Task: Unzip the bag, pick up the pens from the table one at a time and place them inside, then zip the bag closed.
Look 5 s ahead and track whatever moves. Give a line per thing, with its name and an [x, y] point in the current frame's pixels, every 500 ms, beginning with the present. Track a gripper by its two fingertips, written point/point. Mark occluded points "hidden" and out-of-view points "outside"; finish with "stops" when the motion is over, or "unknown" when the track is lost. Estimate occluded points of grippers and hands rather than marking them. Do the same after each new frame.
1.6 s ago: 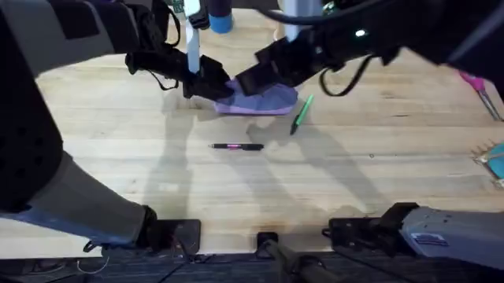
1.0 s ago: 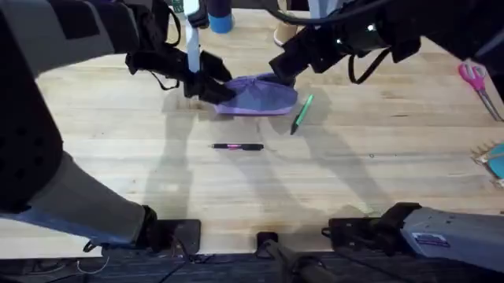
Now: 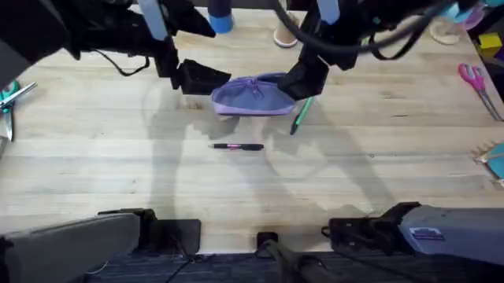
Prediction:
robot's left gripper: [217, 35]/[231, 72] [214, 44]/[228, 78] stops
robot's right gripper: [280, 81]/[297, 38] [268, 76]/[282, 42] [276, 59]/[279, 49] [278, 63]/[278, 63] [268, 77]/[268, 77] [263, 79]/[263, 79] [262, 83]/[262, 82] [262, 101]/[258, 70] [262, 101]/[259, 71] [279, 91]/[282, 50] [278, 79]/[305, 53]

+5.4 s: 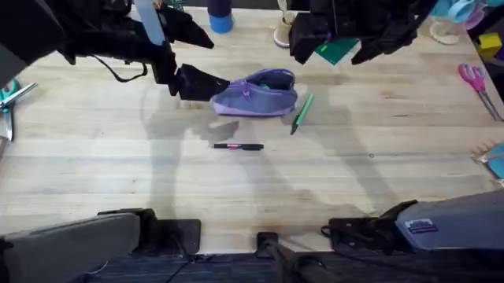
green pen: [302, 115] [302, 115] [302, 115] [302, 115] [302, 115] [302, 115] [302, 115] [304, 117] [307, 118] [319, 91] [319, 68]
robot's right gripper: [306, 59]/[353, 58] [308, 47]/[354, 62] [325, 34]/[368, 59] [316, 64]/[353, 82] [309, 82]/[339, 102] [303, 91]/[330, 111] [306, 99]/[332, 119] [309, 106]/[328, 121] [320, 113]/[320, 113] [330, 98]/[330, 98] [346, 50]/[346, 50]

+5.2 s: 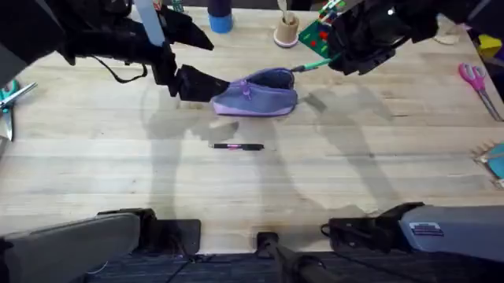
green pen: [314, 65] [303, 69] [296, 73] [286, 81] [267, 81] [257, 83] hidden [262, 91] [265, 92] [265, 92] hidden
robot's left gripper: [214, 47]/[228, 80] [214, 47]/[228, 80] [214, 47]/[228, 80] [214, 47]/[228, 80] [214, 47]/[228, 80] [214, 47]/[228, 80] [214, 47]/[228, 80] [214, 47]/[228, 80] [214, 47]/[228, 80] [195, 39]/[213, 72] [188, 40]/[208, 72]
robot's right gripper: [335, 60]/[335, 60] [317, 73]/[317, 73] [315, 74]/[315, 74] [312, 84]/[312, 85] [285, 81]/[285, 81] [274, 83]/[274, 84] [268, 72]/[278, 96] [264, 68]/[282, 99] [266, 45]/[295, 76] [266, 43]/[310, 43] [272, 99]/[298, 64]

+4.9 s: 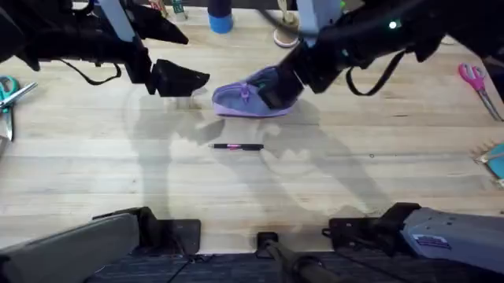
black and pink pen: [237, 146] [237, 146] [237, 146] [237, 146] [237, 146] [237, 146] [237, 146] [237, 146] [237, 146] [237, 143] [237, 134]
robot's left gripper: [188, 40]/[208, 72] [188, 40]/[208, 72] [188, 40]/[207, 72] [185, 42]/[204, 76] [161, 67]/[176, 104] [151, 65]/[165, 107] [151, 65]/[165, 107] [151, 65]/[165, 107] [151, 65]/[165, 107] [150, 64]/[165, 107] [147, 60]/[163, 103]
robot's right gripper: [266, 89]/[298, 59] [279, 106]/[295, 63] [272, 114]/[285, 69] [261, 147]/[264, 102] [258, 150]/[259, 106] [247, 152]/[248, 111] [242, 159]/[242, 121] [240, 163]/[240, 128] [237, 161]/[239, 129] [237, 150]/[239, 130] [239, 137]/[240, 135]

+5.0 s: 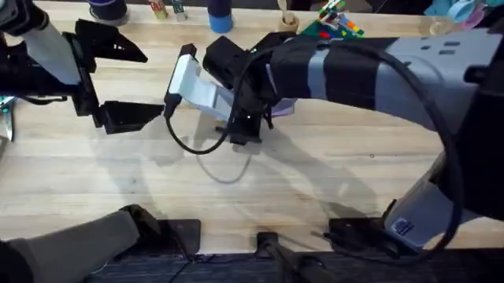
black and pink pen: [237, 134] [237, 132] [244, 115] [266, 83] [265, 83] [264, 82] [263, 82] [260, 86] [257, 88] hidden hidden
robot's left gripper: [147, 60]/[163, 103] [147, 59]/[162, 102] [147, 59]/[162, 102] [148, 56]/[164, 100] [152, 44]/[170, 90] [171, 42]/[185, 91] stops
robot's right gripper: [239, 137]/[240, 135] [240, 137]/[240, 137] [241, 122]/[241, 122] [281, 84]/[281, 84] [307, 72]/[307, 72] [300, 81]/[300, 81] [273, 87]/[273, 87] [265, 92]/[264, 89] [269, 109]/[260, 75] [273, 100]/[272, 59] [268, 89]/[300, 64]

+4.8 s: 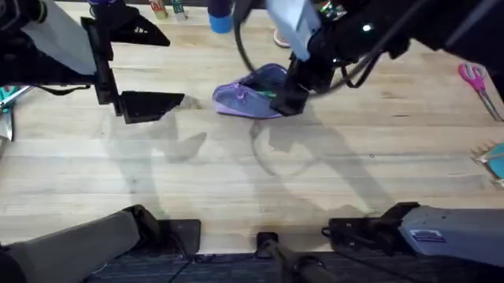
robot's left gripper: [169, 43]/[182, 92] [168, 42]/[182, 90] [168, 42]/[182, 90] [168, 41]/[182, 90] [175, 54]/[185, 95] [190, 66]/[196, 101] [202, 71]/[204, 108] stops
robot's right gripper: [274, 99]/[289, 60] [263, 77]/[303, 76] [258, 77]/[298, 81] [249, 84]/[290, 86] [236, 85]/[279, 86] [220, 98]/[262, 100] [217, 95]/[258, 98] [221, 95]/[262, 98] [219, 96]/[261, 99] [215, 92]/[255, 96] [217, 85]/[254, 90]

